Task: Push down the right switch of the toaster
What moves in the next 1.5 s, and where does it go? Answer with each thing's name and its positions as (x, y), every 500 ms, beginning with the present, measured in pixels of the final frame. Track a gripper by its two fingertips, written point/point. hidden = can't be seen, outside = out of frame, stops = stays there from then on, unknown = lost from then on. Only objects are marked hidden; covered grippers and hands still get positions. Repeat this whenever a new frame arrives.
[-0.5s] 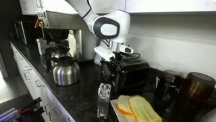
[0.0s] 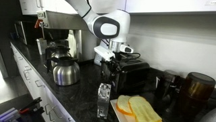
gripper: (111, 78)/(111, 78) (113, 70)/(112, 70) (114, 53)/(114, 53) (115, 54)/(112, 53)

